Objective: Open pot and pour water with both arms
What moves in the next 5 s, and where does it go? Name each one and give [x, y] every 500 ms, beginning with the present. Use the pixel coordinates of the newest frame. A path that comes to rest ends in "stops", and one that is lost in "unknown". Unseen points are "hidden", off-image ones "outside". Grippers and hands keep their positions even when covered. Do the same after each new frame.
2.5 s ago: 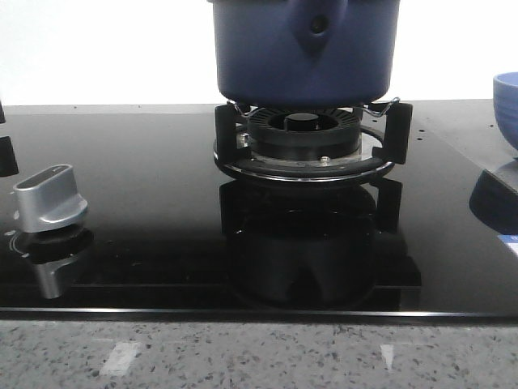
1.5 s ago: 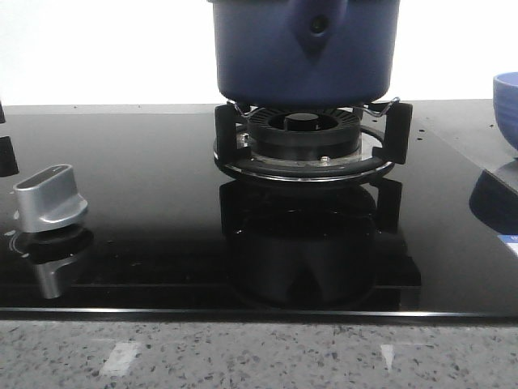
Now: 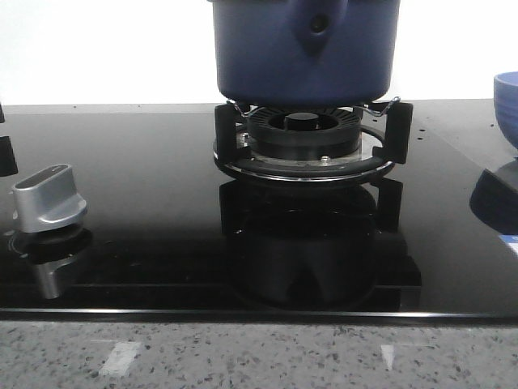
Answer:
light blue bowl: [507, 109] [507, 109] [507, 109] [507, 109] [507, 109] [507, 109] [507, 109] [507, 109] [506, 108] [504, 107] [505, 48]

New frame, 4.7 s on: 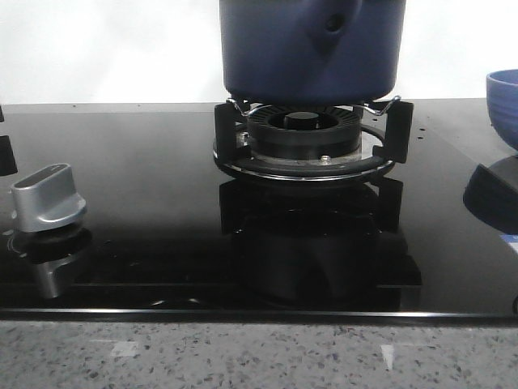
light blue bowl: [503, 106] [507, 9] hidden hidden hidden hidden hidden hidden hidden hidden hidden

